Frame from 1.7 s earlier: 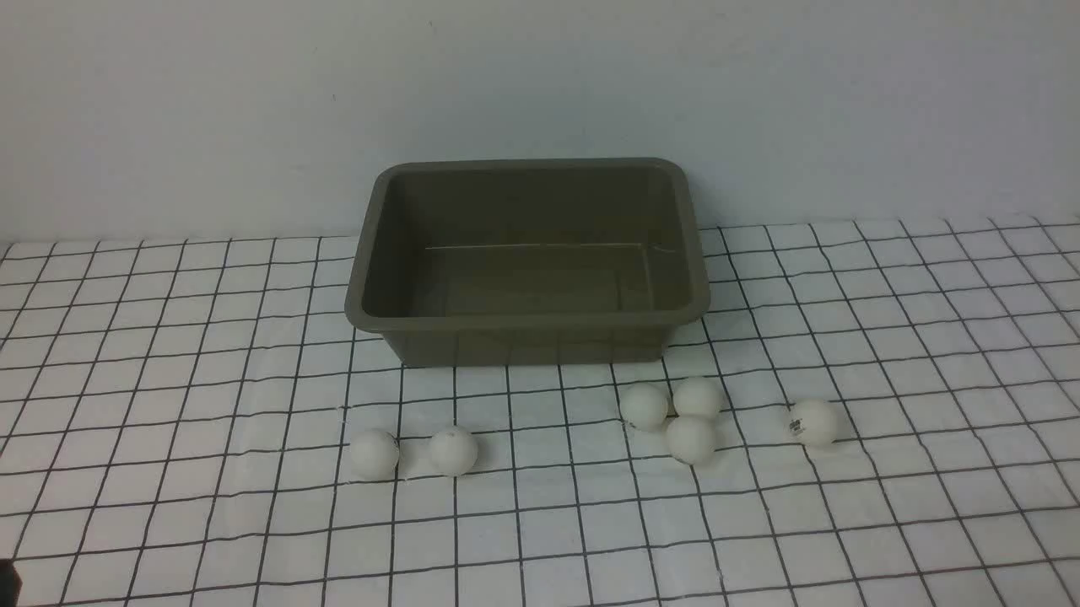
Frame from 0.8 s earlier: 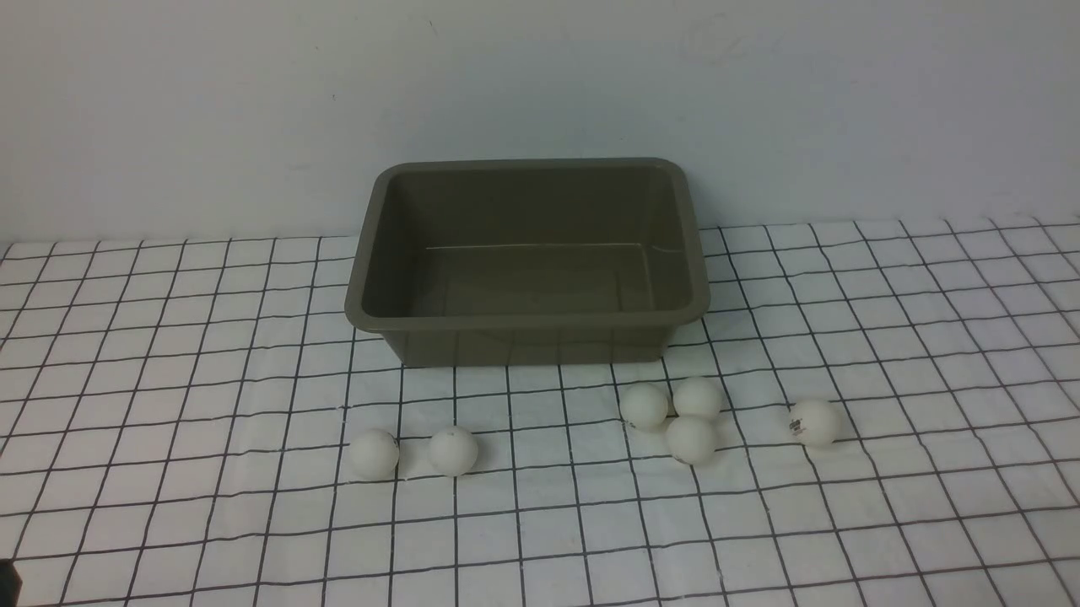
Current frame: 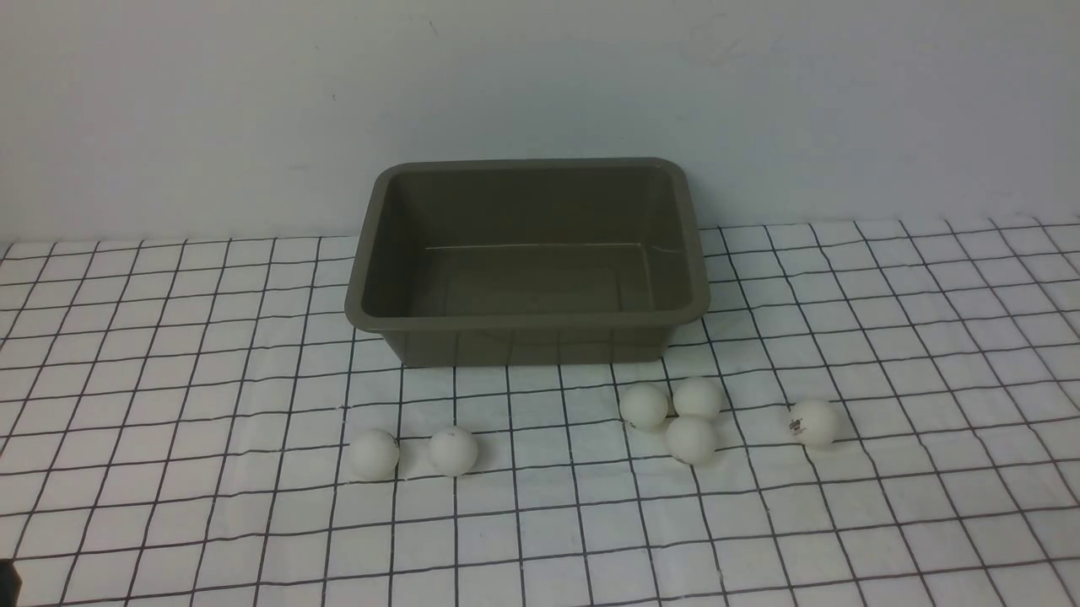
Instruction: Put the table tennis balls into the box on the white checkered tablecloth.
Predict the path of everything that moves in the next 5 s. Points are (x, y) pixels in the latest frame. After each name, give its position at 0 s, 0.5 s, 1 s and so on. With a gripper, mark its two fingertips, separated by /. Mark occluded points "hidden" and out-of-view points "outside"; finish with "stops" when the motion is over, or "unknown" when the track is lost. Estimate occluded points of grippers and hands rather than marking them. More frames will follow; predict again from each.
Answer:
robot's right gripper: outside outside outside (1076, 407)/(1076, 407) (944, 382)/(944, 382) (889, 371)/(889, 371) (825, 344)/(834, 341) (856, 360)/(935, 335) (793, 412)/(864, 389) (783, 424)/(849, 401) (785, 428)/(837, 409)

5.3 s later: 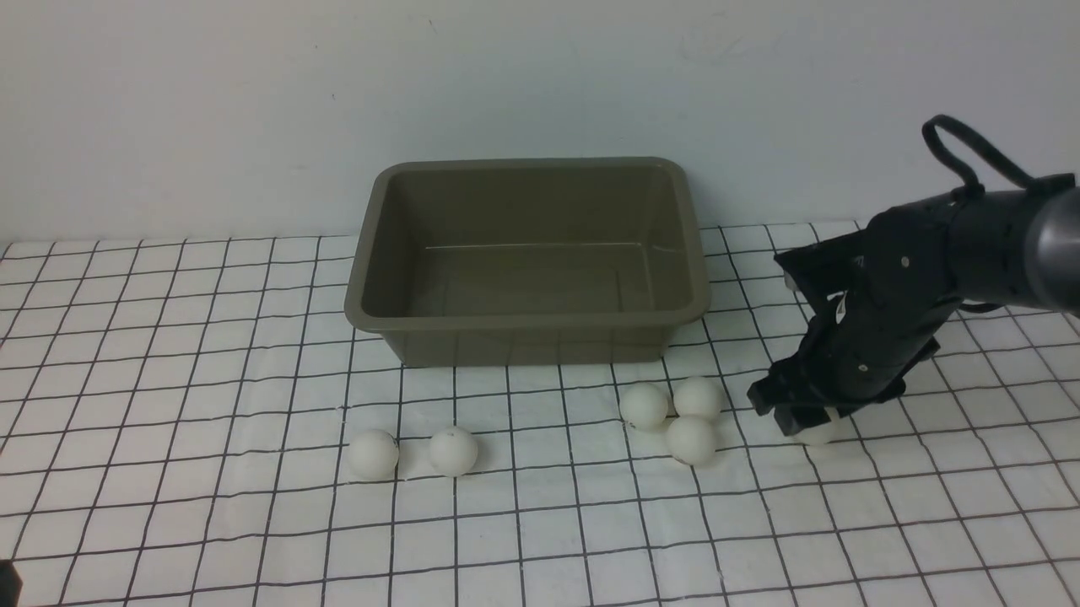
white table tennis ball with logo: (813, 422) (794, 336) (659, 215) (603, 272) (560, 285) (526, 267) (491, 250) (487, 245) (502, 248) (522, 250) (548, 250)
robot's right gripper: (790, 422)/(830, 408) (795, 341)/(837, 325) (621, 223)/(660, 206) (590, 239)/(642, 218) (672, 124)/(738, 95) (732, 394)/(793, 364) (683, 422)/(744, 404) (670, 440)/(729, 423) (667, 453)/(722, 437) (674, 451)/(715, 439) (639, 415)/(681, 397)

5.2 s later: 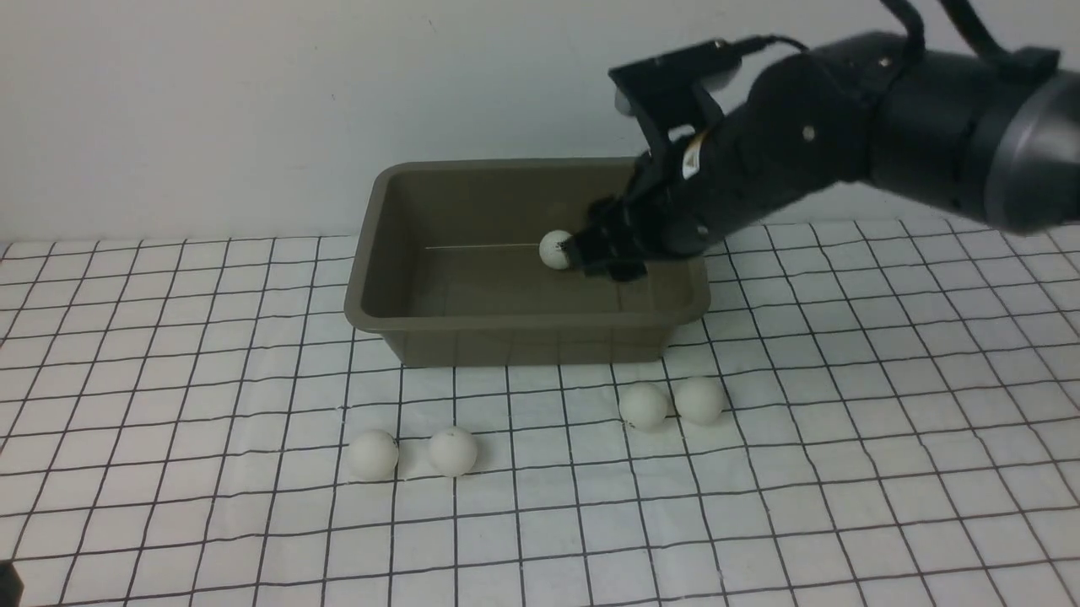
white table tennis ball with logo: (559, 250) (581, 251) (577, 249) (557, 249) (562, 249) stops
robot's right gripper: (600, 280)/(644, 262) (552, 253)/(590, 234) (603, 203)/(654, 170) (771, 210)/(826, 175) (770, 357)/(818, 322) (720, 391)/(762, 358) (701, 403)/(739, 370) (683, 392)/(721, 360) (682, 404)/(717, 374) (707, 415)/(742, 388) (652, 192)/(693, 167)

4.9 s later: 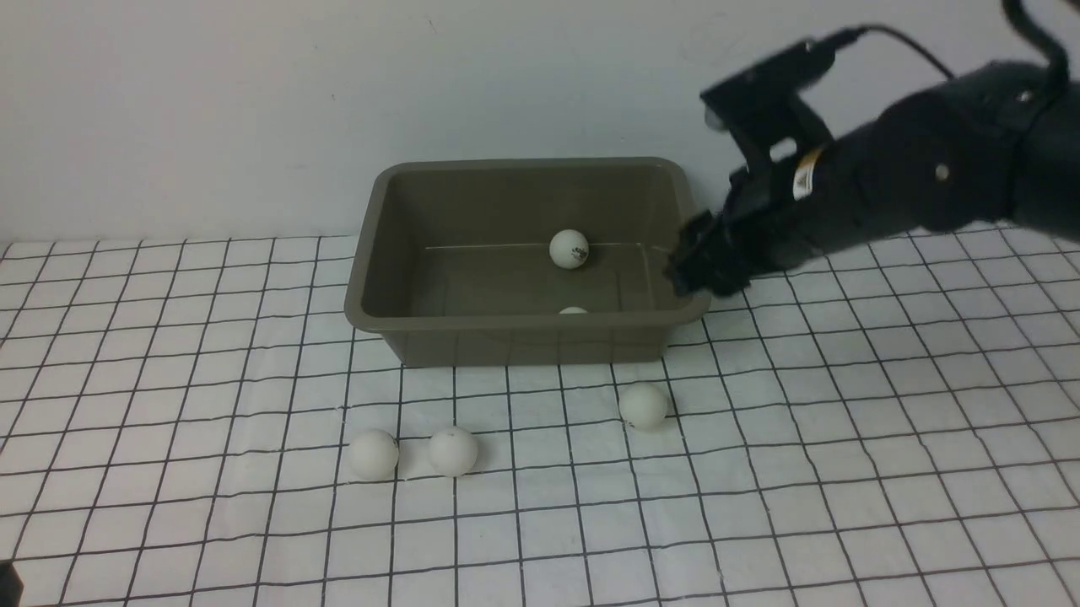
white table tennis ball: (574, 325) (574, 325) (543, 329) (466, 330) hidden hidden hidden hidden hidden hidden hidden
white table tennis ball: hidden hidden (633, 306) (636, 278) (633, 252) (633, 248) (633, 249) (632, 256) (631, 270) (628, 280) (626, 280)
robot's right gripper: (686, 260)/(727, 234) (597, 226)/(633, 205) (583, 246)/(622, 226) (638, 208)/(680, 182) (703, 285)/(743, 260) (708, 411)/(747, 394) (624, 424)/(660, 407) (650, 408)/(683, 391) (631, 419)/(677, 389) (614, 400)/(665, 366) (612, 394)/(662, 359)

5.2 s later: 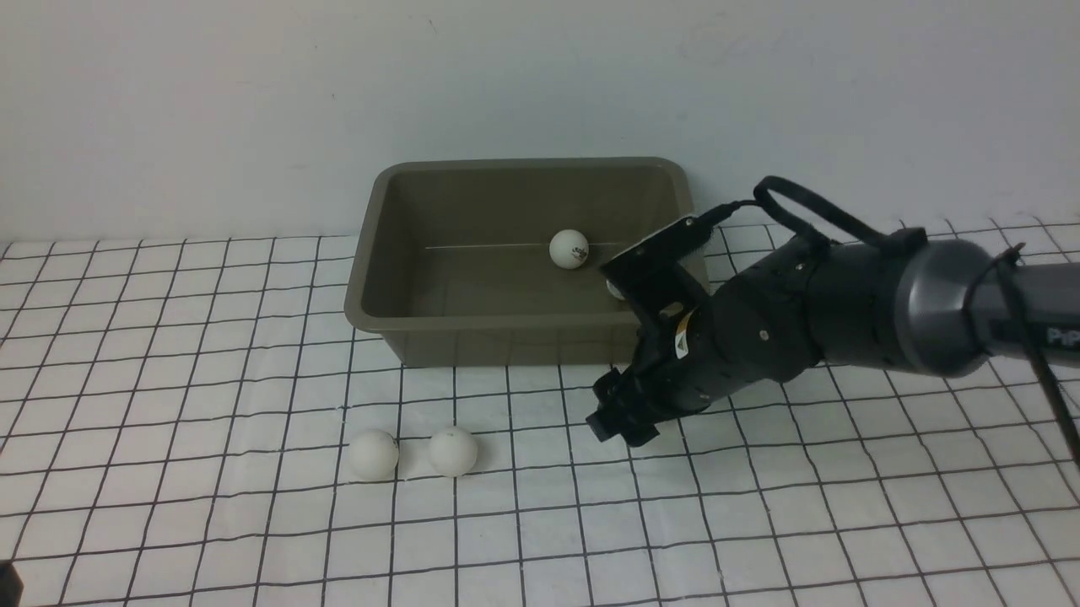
white table tennis ball: hidden (643, 405) hidden hidden hidden hidden hidden hidden (580, 329) stops
robot's left gripper: outside/(3, 587) outside/(3, 587) outside/(3, 587) outside/(3, 587) outside/(3, 587) outside/(3, 587) outside/(3, 587) outside/(3, 587) outside/(5, 582) outside outside
robot's right gripper: (613, 413)/(662, 378) (608, 413)/(655, 379) (622, 413)/(657, 387) (632, 380)/(668, 354) (580, 311)/(616, 282) (582, 259)/(616, 234) (575, 264)/(612, 237) (589, 181)/(620, 159) outside (922, 365)/(922, 365) (1061, 530)/(1061, 529)

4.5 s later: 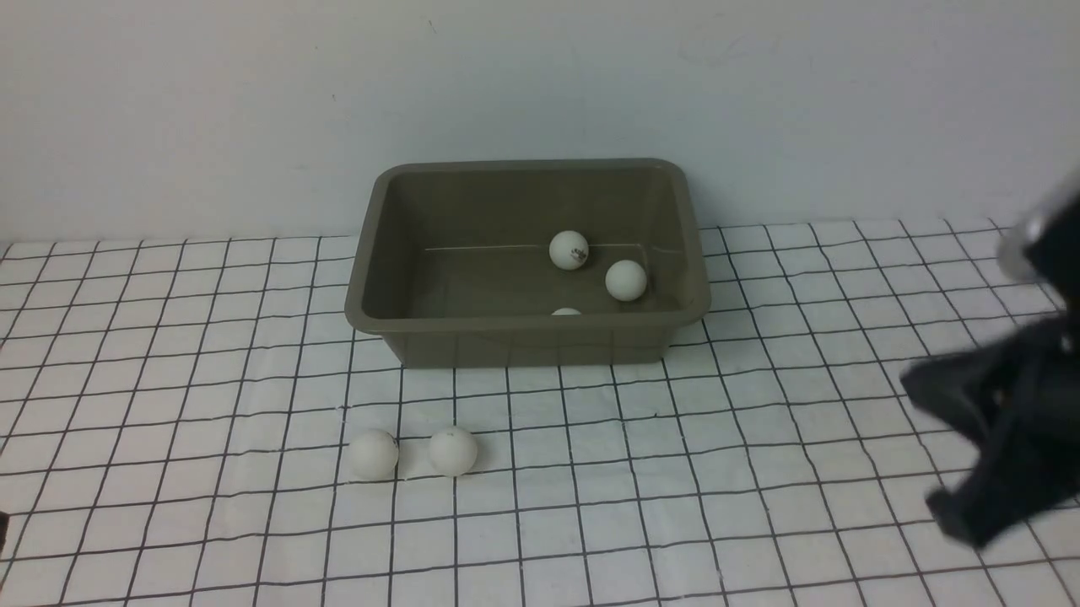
white table tennis ball: (373, 454) (373, 454) (373, 454) (373, 454) (373, 454) (373, 454) hidden hidden hidden hidden (489, 297)
robot's left gripper: outside outside (194, 500)/(230, 515) (324, 412)/(367, 440) (316, 391)/(367, 424) (336, 424)/(383, 454) (364, 438)/(410, 466) (364, 453)/(398, 476) (301, 404)/(340, 431) (374, 247)/(413, 270) (412, 241)/(460, 271)
robot's right gripper: (922, 365)/(922, 365) (1061, 530)/(1061, 529) outside outside stops

